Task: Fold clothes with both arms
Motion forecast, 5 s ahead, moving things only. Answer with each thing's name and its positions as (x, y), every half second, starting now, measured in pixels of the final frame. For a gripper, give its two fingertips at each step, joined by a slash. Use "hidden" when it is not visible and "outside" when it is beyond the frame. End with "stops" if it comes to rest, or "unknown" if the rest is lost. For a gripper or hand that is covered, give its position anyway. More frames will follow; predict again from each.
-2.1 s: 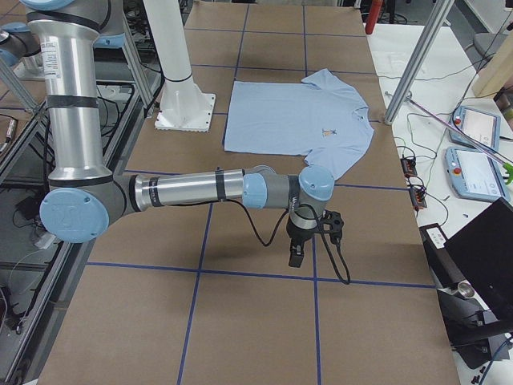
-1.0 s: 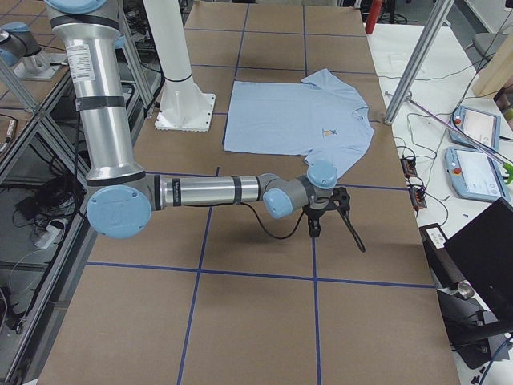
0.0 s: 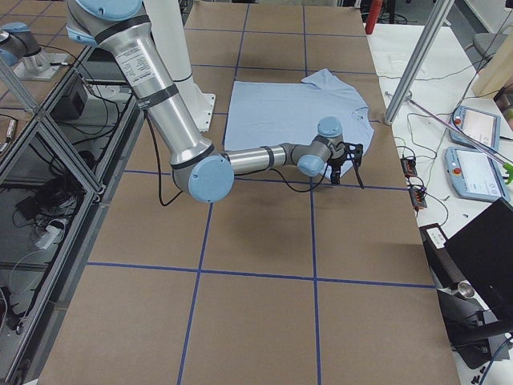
robot's left gripper: outside/(293, 1) outside/(293, 1) outside/(292, 1) outside/(292, 1) outside/(292, 1) outside/(295, 3) (307, 22)/(305, 25) (317, 43)/(317, 46) (325, 58)/(326, 62) (326, 64)/(327, 69) (325, 70)/(325, 74)
robot's right gripper: (340, 166)/(337, 183) (339, 169)/(336, 184) (337, 176)/(337, 179) (339, 157)/(339, 157) (336, 130)/(336, 130) (336, 120)/(335, 122) (334, 103)/(330, 116) (329, 92)/(324, 110) (327, 91)/(321, 109) (326, 92)/(321, 110) (328, 95)/(322, 113)

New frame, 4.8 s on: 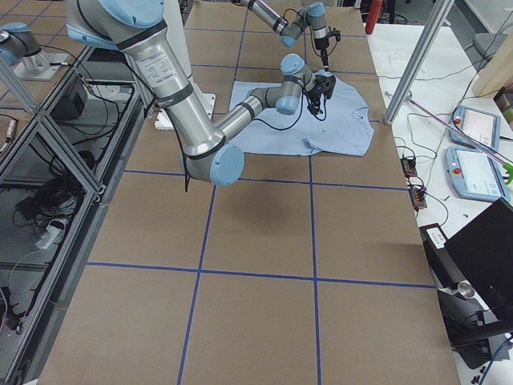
robot's left gripper: (326, 68)/(326, 72) (324, 71)/(324, 75) (327, 74)/(327, 74) (327, 86)/(327, 86) (326, 94)/(327, 95) (320, 91)/(322, 93) (309, 81)/(311, 81) stops
robot's right gripper: (327, 94)/(322, 113) (328, 95)/(322, 113) (328, 95)/(322, 113) (329, 96)/(323, 114) (328, 98)/(323, 116) (309, 106)/(303, 124) (266, 114)/(259, 130) (239, 131)/(229, 145) (231, 141)/(221, 153) (230, 144)/(222, 154) (228, 148)/(227, 150)

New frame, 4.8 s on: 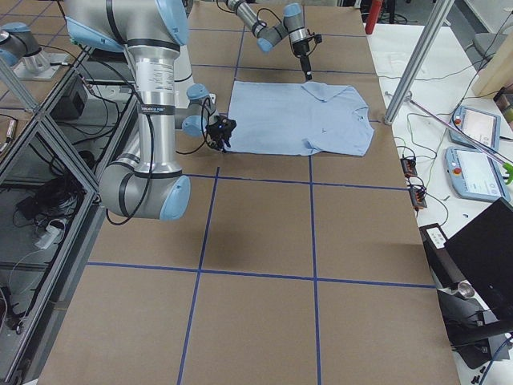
robot's left gripper: (308, 80)/(310, 81) (307, 80)/(309, 80) (277, 76)/(279, 77) (248, 75)/(250, 78) (240, 78)/(242, 83) (236, 81)/(238, 85) (236, 82)/(237, 85) (236, 82)/(237, 85) (236, 84)/(236, 84) (234, 79)/(234, 79) (230, 68)/(230, 68)
robot's right gripper: (229, 147)/(225, 153) (228, 148)/(228, 148) (228, 146)/(228, 146) (229, 144)/(229, 144) (229, 144)/(229, 144) (229, 144)/(229, 144) (229, 143)/(229, 144) (230, 143)/(229, 143) (230, 143)/(229, 143) (230, 137)/(230, 138) (227, 132)/(227, 133)

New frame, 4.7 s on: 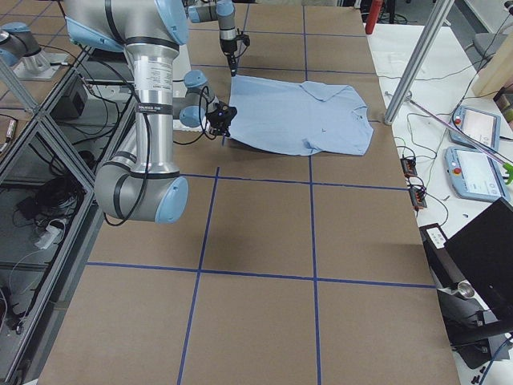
light blue t-shirt: (297, 117) (303, 117) (309, 117) (314, 117) (320, 118) (323, 118) stops
robot's left gripper: (233, 76)/(233, 76) (230, 65)/(230, 65) (251, 64)/(251, 64) (285, 64)/(285, 64) (318, 65)/(318, 65) (333, 67)/(333, 67) (337, 72)/(337, 72) stops
robot's right gripper: (229, 136)/(228, 136) (229, 130)/(229, 130) (254, 127)/(254, 127) (300, 133)/(300, 134) (330, 138)/(330, 139) (343, 139)/(343, 139) (347, 142)/(347, 143) (350, 143)/(350, 144) (354, 144)/(354, 144) (356, 137)/(353, 142) (327, 134)/(320, 146)

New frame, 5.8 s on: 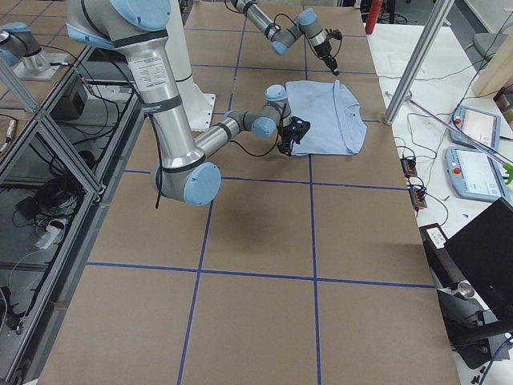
light blue t-shirt: (325, 119) (325, 119) (325, 119) (324, 118) (313, 121) (279, 131) (248, 141) stops
robot's left gripper: (335, 75)/(337, 76) (335, 74)/(337, 76) (335, 74)/(337, 76) (335, 74)/(337, 76) (331, 72)/(333, 73) (315, 72)/(318, 72) (291, 78)/(297, 78) (261, 90)/(267, 93) (256, 96)/(261, 100) stops
robot's right gripper: (298, 145)/(290, 155) (298, 147)/(289, 157) (297, 148)/(291, 156) (297, 150)/(297, 150) (276, 137)/(275, 137) (206, 128)/(206, 128) (193, 125)/(184, 131) (241, 110)/(228, 121) (259, 108)/(247, 120) (260, 110)/(248, 122) (260, 112)/(248, 124)

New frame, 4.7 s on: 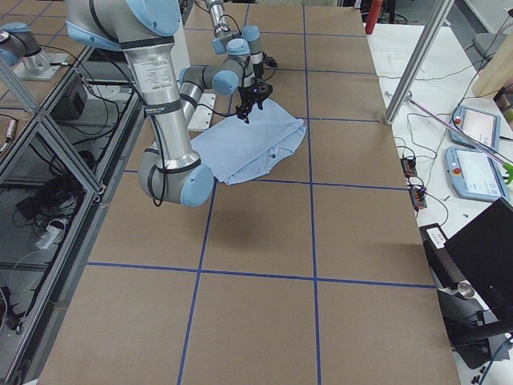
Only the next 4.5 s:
robot's left gripper: (258, 98)/(262, 100) (259, 99)/(262, 101) (262, 99)/(262, 99) (270, 94)/(270, 94) (267, 95)/(269, 97) (264, 97)/(267, 99) stops

